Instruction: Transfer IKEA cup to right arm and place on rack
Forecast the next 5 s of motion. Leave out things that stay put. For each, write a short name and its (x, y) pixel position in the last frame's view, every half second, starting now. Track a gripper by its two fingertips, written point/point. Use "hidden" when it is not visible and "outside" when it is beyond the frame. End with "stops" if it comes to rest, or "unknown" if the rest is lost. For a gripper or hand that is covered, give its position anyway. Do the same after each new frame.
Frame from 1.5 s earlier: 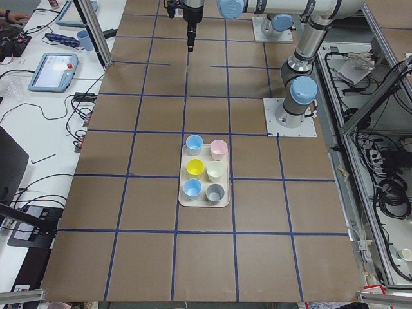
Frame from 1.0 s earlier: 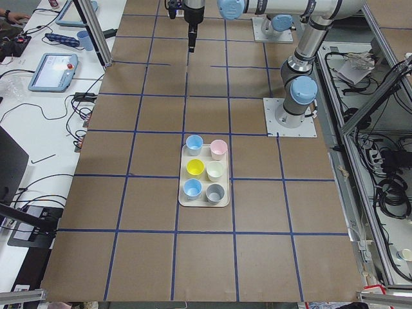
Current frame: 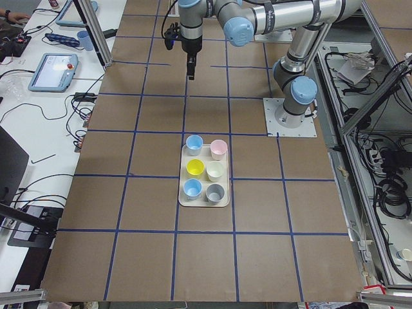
robot's left gripper: (192, 80)/(193, 65) (187, 118)/(191, 102) (184, 153)/(190, 135) (183, 184)/(191, 165) (186, 204)/(193, 185) (189, 209)/(196, 190) (190, 208)/(196, 191) (187, 203)/(193, 189) (188, 200)/(191, 191) (188, 198)/(190, 192) (188, 195)/(188, 195)

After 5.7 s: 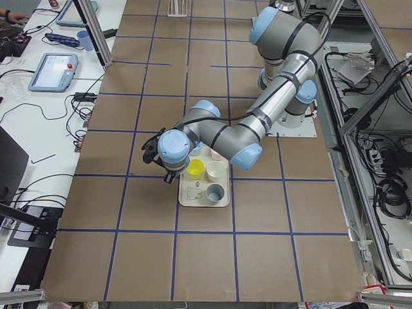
light blue cup: hidden hidden (178, 57) (182, 31) (187, 6) hidden hidden hidden hidden hidden hidden
robot's left gripper: (176, 172)/(177, 171) (178, 111)/(178, 110) (181, 63)/(181, 62) (186, 35)/(186, 34) (187, 6)/(187, 6) outside outside outside stops

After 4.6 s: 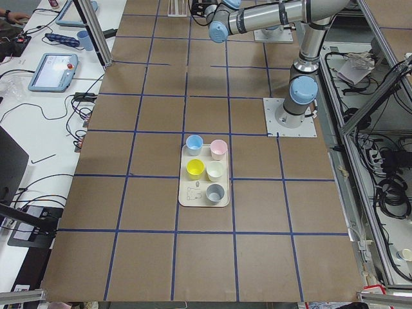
robot's left gripper: outside outside outside outside outside outside outside (195, 11)/outside (196, 27)/(195, 6) (197, 53)/(196, 34) (191, 57)/(192, 43)

